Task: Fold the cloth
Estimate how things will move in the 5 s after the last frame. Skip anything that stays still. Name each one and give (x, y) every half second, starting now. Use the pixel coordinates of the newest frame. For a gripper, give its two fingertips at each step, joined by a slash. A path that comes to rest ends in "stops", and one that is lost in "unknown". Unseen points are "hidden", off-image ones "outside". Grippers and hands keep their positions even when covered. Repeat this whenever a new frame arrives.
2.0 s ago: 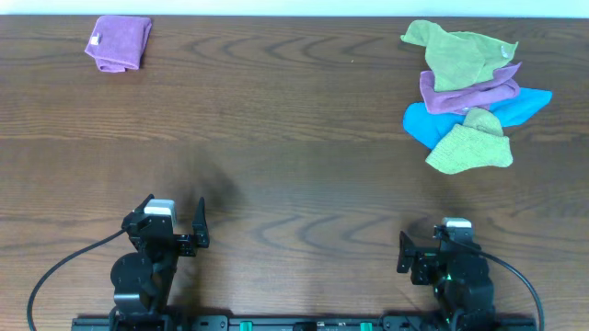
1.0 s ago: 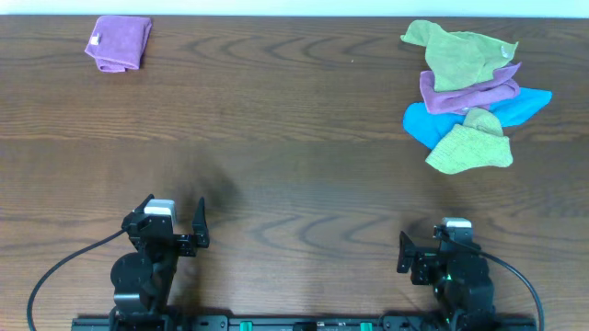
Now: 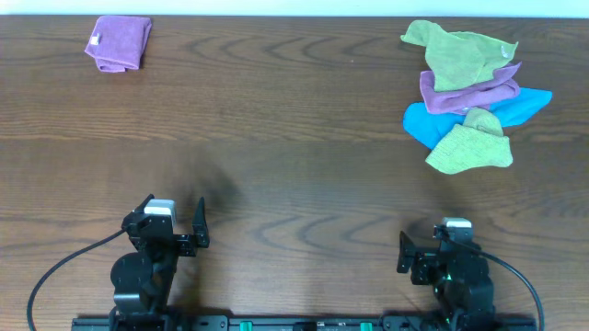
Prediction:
light green cloth: (471, 146) (471, 146) (471, 146) (471, 146) (471, 146) (469, 145) (436, 112) (340, 98) (262, 136) (259, 140) (265, 173)
robot's right gripper: (403, 234)/(449, 235) (403, 234)/(449, 235) (403, 220)/(450, 221) (472, 163)/(516, 187) (496, 139)/(532, 169) (476, 123)/(497, 137) (473, 67)/(473, 67) (300, 73)/(300, 73) (268, 98)/(268, 98) (229, 108)/(229, 108) (296, 88)/(329, 80)

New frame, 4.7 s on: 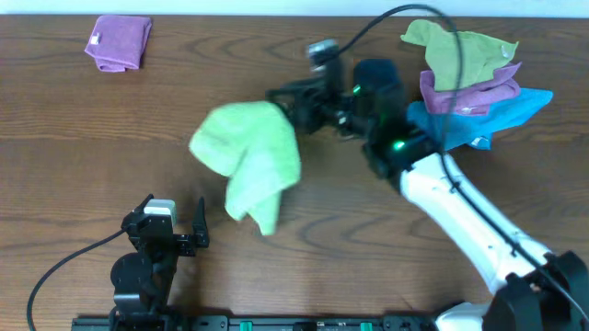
light green cloth: (250, 160) (279, 184) (283, 188) (283, 188) (278, 183) (273, 179) (273, 178) (275, 159) (280, 100) (251, 157) (247, 167)
robot's right gripper: (276, 90)/(300, 83) (294, 115)/(319, 107) (305, 181)/(330, 178) (298, 208)/(323, 205) (296, 202)/(318, 198) (300, 186)/(306, 185) (306, 185)/(306, 185) (306, 130)/(306, 130) (271, 84)/(272, 83) (225, 165)/(257, 130) (265, 162)/(283, 148)

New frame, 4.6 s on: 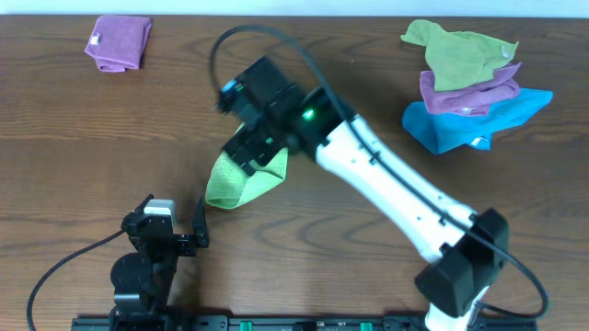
light green cloth: (247, 167) (247, 167) (247, 167) (249, 160) (252, 152) (222, 133) (217, 135) (213, 137) stops
robot's left gripper: (156, 195)/(202, 200) (156, 195)/(202, 200) (156, 195)/(202, 200) (156, 195)/(202, 200) (156, 195)/(202, 200) (156, 195)/(202, 200) (156, 195)/(202, 200) (156, 195)/(201, 200) (179, 204)/(199, 193) (196, 190)/(217, 190) (212, 138)/(235, 124)
robot's right gripper: (236, 156)/(269, 124) (262, 163)/(280, 151) (250, 163)/(268, 151) (253, 161)/(263, 156) (235, 133)/(235, 133) (176, 130)/(202, 114) (256, 117)/(272, 111) (296, 123)/(324, 111) (323, 212)/(358, 198) (338, 212)/(386, 201) (353, 167)/(405, 162)

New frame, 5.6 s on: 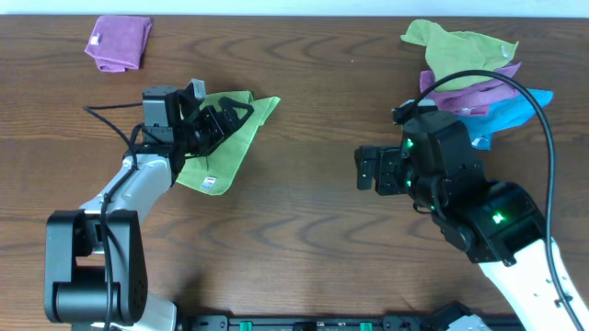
robot's left gripper: (231, 130)/(251, 113) (221, 141)/(247, 124) (222, 136)/(247, 117) (216, 126)/(240, 105) (220, 130)/(239, 110) (224, 134)/(239, 108) (230, 122)/(236, 109) (195, 100)/(195, 100) (149, 100)/(152, 77) (184, 116)/(191, 98) (177, 123)/(195, 106)
robot's right gripper: (357, 154)/(409, 151) (355, 152)/(408, 149) (355, 152)/(407, 149) (354, 151)/(406, 146) (352, 151)/(404, 145) (351, 149)/(404, 143) (351, 150)/(403, 144) (347, 147)/(398, 140) (333, 138)/(373, 130) (280, 138)/(280, 138) (250, 152)/(250, 152)

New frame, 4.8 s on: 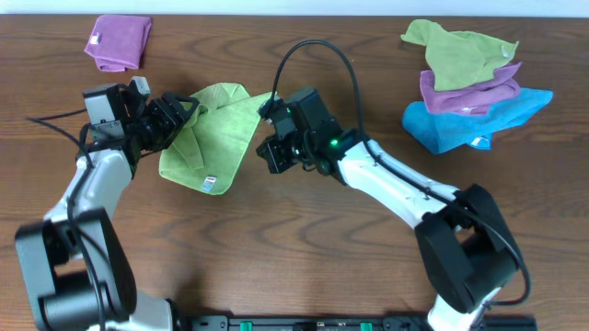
light green cloth: (212, 135) (212, 135) (212, 135) (214, 137) (217, 139) (224, 141) (245, 139) (267, 138) (284, 137) stops
robot's left gripper: (184, 118)/(196, 102) (172, 127)/(193, 110) (172, 128)/(193, 110) (144, 132)/(166, 107) (134, 132)/(153, 104) (143, 137)/(160, 109) (203, 141)/(231, 124) (234, 131)/(269, 127) (243, 127)/(273, 127) (245, 129)/(253, 129) (230, 138)/(230, 138)
robot's right gripper: (257, 153)/(257, 153) (235, 167)/(235, 167) (217, 176)/(217, 176) (213, 169)/(213, 169) (220, 184)/(220, 184) (254, 185)/(254, 185) (317, 166)/(317, 166) (333, 160)/(333, 160) (328, 151)/(328, 151) stops

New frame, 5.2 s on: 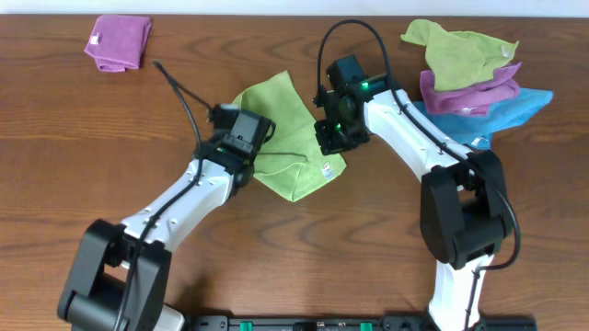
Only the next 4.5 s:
light green cloth: (284, 139) (277, 143) (270, 147) (269, 147) (267, 148) (261, 155) (259, 160) (257, 165) stops
robot's left gripper: (215, 152)/(216, 152) (175, 175)/(198, 169) (173, 165)/(198, 152) (200, 141)/(223, 126) (199, 137)/(221, 119) (182, 135)/(202, 115) (173, 138)/(190, 116) (194, 158)/(210, 144) (203, 166)/(222, 155) (207, 165)/(226, 154)
robot's right gripper: (325, 149)/(325, 149) (322, 151)/(322, 151) (312, 151)/(312, 151) (285, 150)/(285, 150) (287, 169)/(287, 169) (277, 204)/(277, 204) (267, 233)/(267, 233) (295, 160)/(295, 160) (300, 154)/(300, 154) (301, 154)/(301, 154)

